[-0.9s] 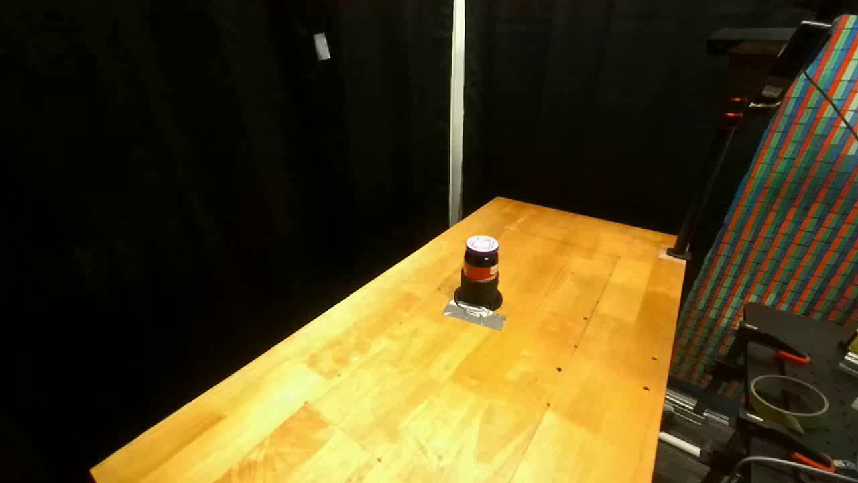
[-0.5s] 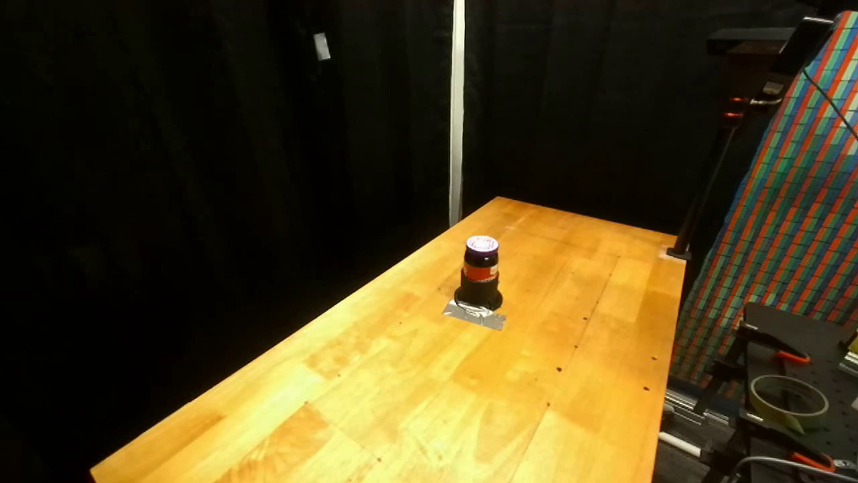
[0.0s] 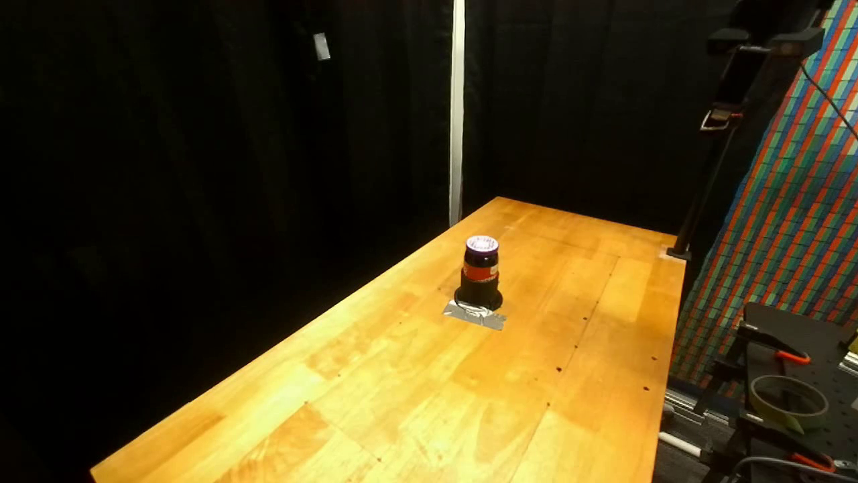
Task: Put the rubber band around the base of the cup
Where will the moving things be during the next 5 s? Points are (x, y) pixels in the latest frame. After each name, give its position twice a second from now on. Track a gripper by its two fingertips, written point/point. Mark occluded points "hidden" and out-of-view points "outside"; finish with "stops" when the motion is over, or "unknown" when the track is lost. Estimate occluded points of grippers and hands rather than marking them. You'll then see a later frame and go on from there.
thin rubber band: (716, 125) (589, 171) (518, 197) (480, 216) (472, 232) (476, 242) (480, 245) (490, 252) (497, 257) (493, 254) (490, 251)
gripper: (717, 114)/(708, 134) (599, 159)/(581, 181) (517, 195)/(494, 214) (489, 209)/(465, 226) (484, 228)/(460, 245) (488, 237)/(463, 254) (492, 241)/(468, 257) (522, 249)/(501, 266) (518, 258)/(504, 271) (512, 258)/(509, 261) (506, 255)/(503, 257)

